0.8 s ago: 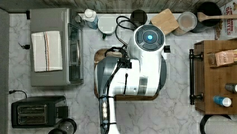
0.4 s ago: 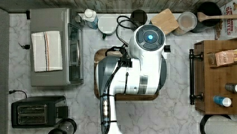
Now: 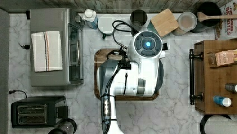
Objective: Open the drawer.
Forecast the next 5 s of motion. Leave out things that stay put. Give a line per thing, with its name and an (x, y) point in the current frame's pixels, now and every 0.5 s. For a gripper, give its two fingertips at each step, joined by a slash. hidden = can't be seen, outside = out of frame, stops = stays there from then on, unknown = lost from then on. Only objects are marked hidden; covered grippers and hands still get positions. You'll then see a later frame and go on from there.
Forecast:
gripper: (142, 64)/(126, 54) (153, 70)/(136, 66) (177, 68)/(160, 66) (195, 71)/(177, 70) (201, 74)/(184, 73) (202, 77)/(185, 76) (199, 77)/(183, 76) (197, 75)/(182, 74) (195, 74)/(180, 73) (195, 74)/(179, 73) (190, 74)/(175, 74)

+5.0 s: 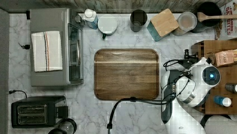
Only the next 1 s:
wooden drawer with black handle: (214, 77) (201, 77) (189, 77)
gripper: (190, 74)/(175, 74) (174, 74)/(159, 73) (162, 73)/(146, 73)

